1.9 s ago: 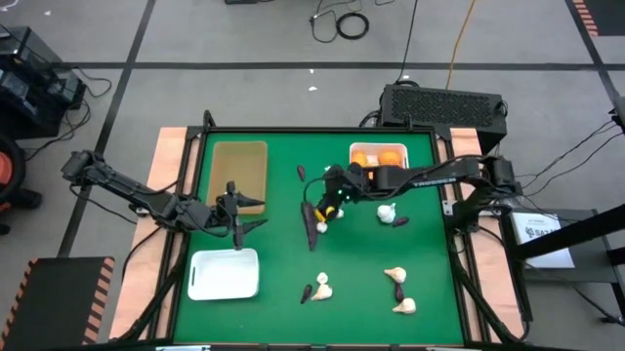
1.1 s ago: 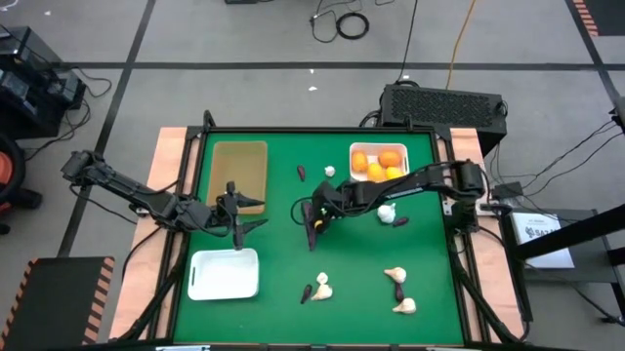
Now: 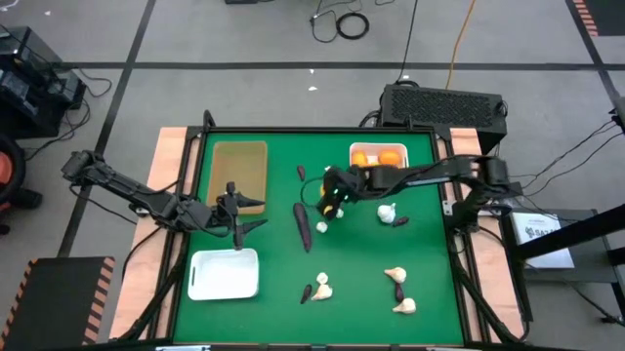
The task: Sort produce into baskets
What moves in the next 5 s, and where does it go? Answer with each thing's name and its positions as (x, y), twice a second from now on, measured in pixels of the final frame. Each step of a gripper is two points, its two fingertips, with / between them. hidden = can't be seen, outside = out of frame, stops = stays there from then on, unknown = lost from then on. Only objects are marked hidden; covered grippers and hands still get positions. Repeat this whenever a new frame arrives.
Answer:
yellow lemon: (327, 206) (355, 171) (361, 171) (362, 173) stops
robot's left gripper: (265, 204)/(268, 221) (265, 204)/(268, 221) (265, 204)/(268, 221) (265, 204)/(268, 221) (265, 204)/(267, 221) (265, 204)/(267, 221) (263, 206)/(267, 221) (282, 208)/(285, 223) (317, 217)/(319, 233) (327, 214)/(329, 229) (326, 217)/(327, 231)
robot's right gripper: (323, 198)/(333, 187) (356, 167)/(368, 158) (357, 171)/(371, 160) (358, 172)/(372, 161) (364, 170)/(365, 169) (366, 163)/(366, 163) (353, 190)/(353, 190) (345, 230)/(345, 230) (346, 230)/(346, 230) (351, 232)/(351, 232) (351, 232)/(351, 232)

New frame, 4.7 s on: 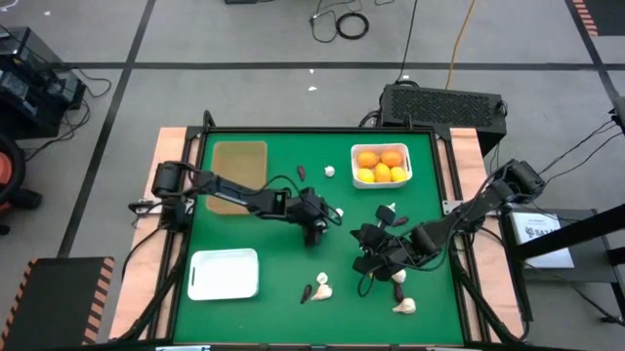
small garlic bulb: (321, 227) (322, 226) (323, 224) (323, 223) hidden hidden hidden hidden hidden (258, 178) (258, 178)
robot's left gripper: (327, 213)/(329, 228) (325, 219)/(326, 230) (326, 223)/(326, 225) (325, 213)/(325, 214) (283, 177)/(283, 178) (255, 176)/(255, 176) (254, 179)/(255, 179) (253, 176)/(256, 180) (287, 198)/(289, 204) (320, 247)/(318, 254) (330, 273)/(327, 284)

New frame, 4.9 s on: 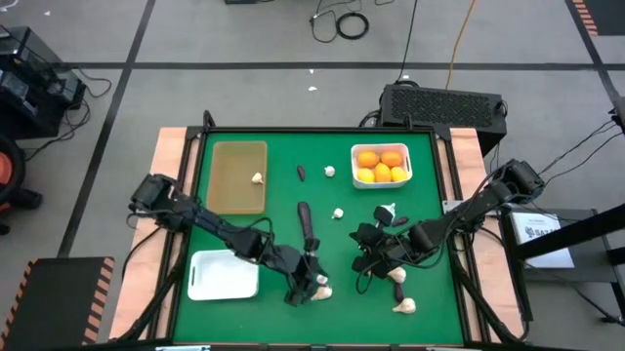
small garlic bulb: (322, 278) (322, 278) (322, 278) (322, 278) (321, 278) hidden hidden hidden hidden hidden (238, 166)
robot's left gripper: (330, 278)/(327, 286) (332, 268)/(328, 283) (330, 270)/(326, 284) (328, 272)/(325, 285) (327, 277)/(327, 279) (320, 253)/(320, 253) (277, 192)/(277, 192) (245, 171)/(245, 171) (245, 171)/(247, 175) (255, 170)/(258, 177) (297, 216)/(297, 225)

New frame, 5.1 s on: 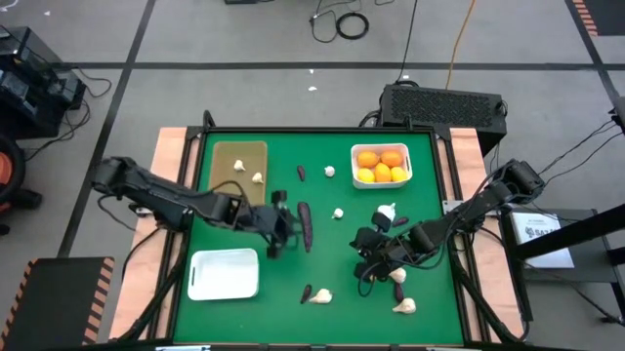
cream garlic bulb: (396, 274) hidden (396, 274) (396, 274) (396, 273) (396, 273) (375, 261) (355, 247) (346, 229) hidden (250, 175)
robot's left gripper: (303, 224)/(303, 233) (344, 253)/(342, 262) (382, 263)/(379, 280) (391, 266)/(387, 282) (390, 265)/(387, 280) (389, 271)/(388, 275) (378, 263)/(377, 264) (351, 246)/(350, 247) (305, 192)/(305, 193) (237, 162)/(237, 163) (229, 169)/(231, 173)
robot's right gripper: (350, 244)/(350, 244) (362, 250)/(362, 250) (373, 251)/(373, 251) (373, 247)/(373, 247) (379, 250)/(379, 250) (379, 249)/(379, 249) (378, 247)/(378, 247) (377, 240)/(377, 240) (377, 240)/(377, 240) (376, 236)/(376, 236) (373, 235)/(373, 235)

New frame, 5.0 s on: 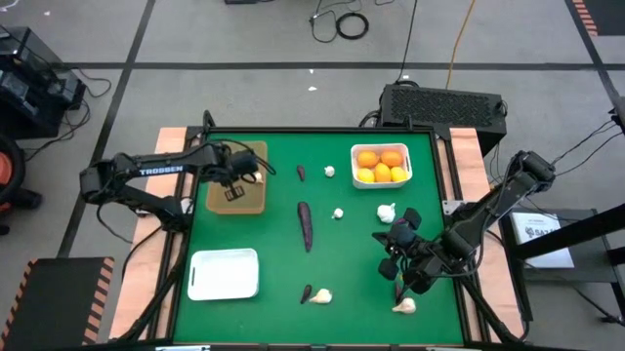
robot's left gripper: (229, 169)/(231, 173) (236, 168)/(238, 175) (267, 181)/(268, 187) (316, 195)/(317, 203) (339, 201)/(340, 212) (371, 192)/(375, 212) (394, 193)/(398, 212) (393, 190)/(397, 208) (395, 197)/(399, 216) stops

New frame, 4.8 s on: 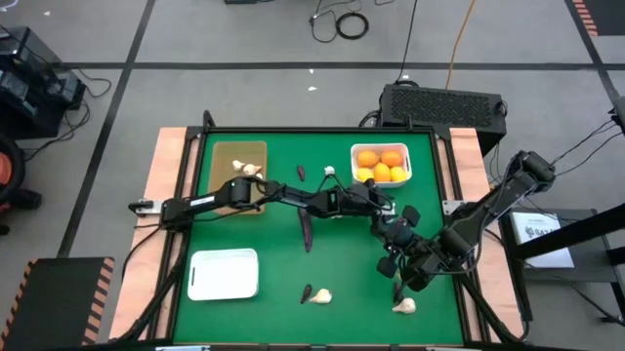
large white garlic bulb: (387, 213) (387, 213) (387, 213) hidden hidden hidden hidden (234, 189) (232, 190) hidden hidden
robot's left gripper: (394, 199)/(398, 215) (396, 198)/(400, 213) (397, 203)/(399, 211) (395, 208)/(395, 209) (362, 208)/(362, 209) (308, 197)/(308, 198) (255, 178)/(256, 179) (242, 173)/(245, 179) (258, 169)/(266, 180) (311, 196)/(313, 210) (336, 206)/(337, 220)

